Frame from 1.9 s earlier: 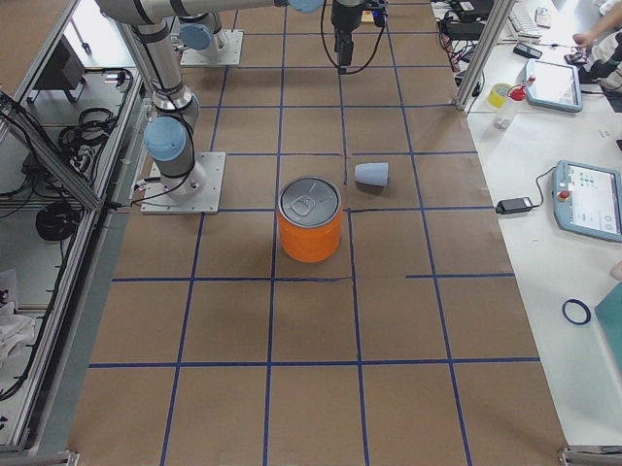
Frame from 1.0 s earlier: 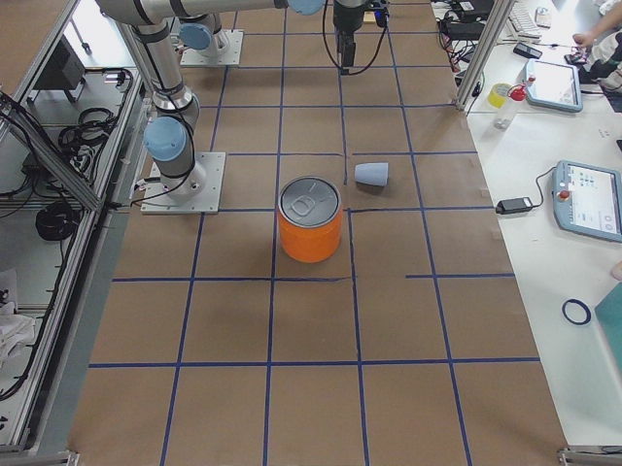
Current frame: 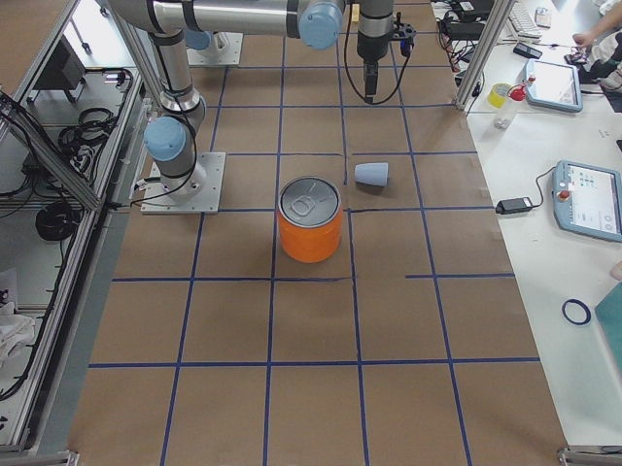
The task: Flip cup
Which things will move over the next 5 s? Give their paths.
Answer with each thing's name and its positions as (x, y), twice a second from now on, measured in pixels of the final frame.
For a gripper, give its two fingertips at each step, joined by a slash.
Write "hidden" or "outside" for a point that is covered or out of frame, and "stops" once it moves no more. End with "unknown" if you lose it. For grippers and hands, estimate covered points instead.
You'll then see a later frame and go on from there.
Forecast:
pale blue cup: (371, 175) (371, 175) (371, 175) (371, 175) (371, 175) (371, 173) (371, 168) (370, 163) (363, 136) (354, 107) (349, 97)
robot's right gripper: (368, 80)/(368, 101) (388, 122)/(388, 143) (392, 149)/(390, 168) (388, 159)/(385, 178) (382, 164)/(380, 183) (379, 168)/(377, 187) (379, 173)/(379, 188) (379, 168)/(380, 175) (370, 132)/(373, 138) (357, 104)/(363, 108) (345, 92)/(352, 93)

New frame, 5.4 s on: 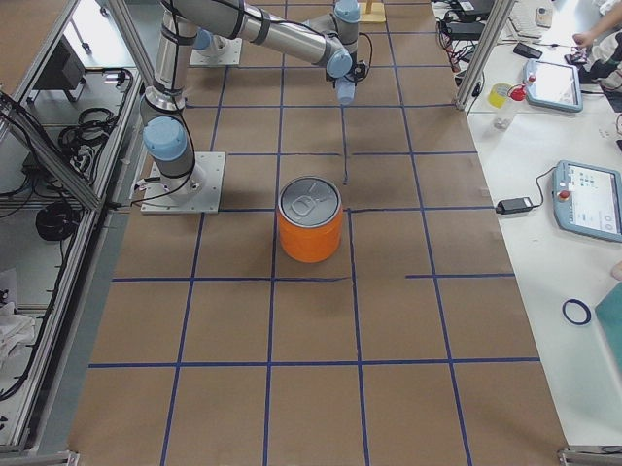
pale blue cup: (345, 89) (343, 89) (342, 89) (341, 89) (341, 88) (340, 87) (340, 85) (340, 85) (340, 85) (345, 80) (356, 69)
robot's left gripper: outside outside outside outside outside (345, 4)/(349, 9) (349, 19)/(354, 22) (343, 48)/(349, 46) (342, 68)/(348, 63) (342, 76)/(347, 71) (347, 77)/(347, 77)
robot's right gripper: (341, 88)/(349, 88) (339, 90)/(346, 89) (339, 88)/(346, 88) (338, 88)/(346, 87) (336, 89)/(349, 87) (333, 87)/(353, 84) (342, 78)/(362, 76) (348, 75)/(372, 78) (352, 62)/(374, 73) (345, 36)/(360, 54) (349, 37)/(354, 58)

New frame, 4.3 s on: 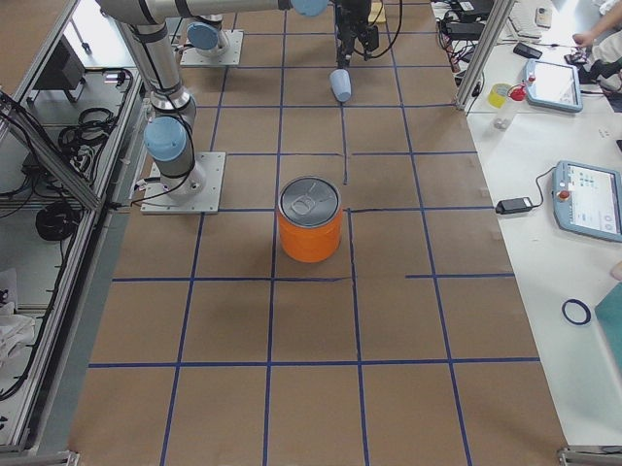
pale blue cup: (340, 84) (351, 74) (362, 63) (373, 53) (372, 47) (372, 42) stops
robot's left gripper: (342, 73)/(348, 67) (342, 80)/(345, 77) (362, 66)/(362, 65) (377, 51)/(377, 51) (382, 40)/(382, 41) (375, 39)/(375, 40) (372, 41)/(372, 42) (372, 36)/(371, 42) (374, 17)/(370, 31) outside/(355, 8) outside/(338, 1)
robot's right gripper: (349, 44)/(367, 60) (348, 35)/(356, 56) (350, 41)/(353, 61) stops

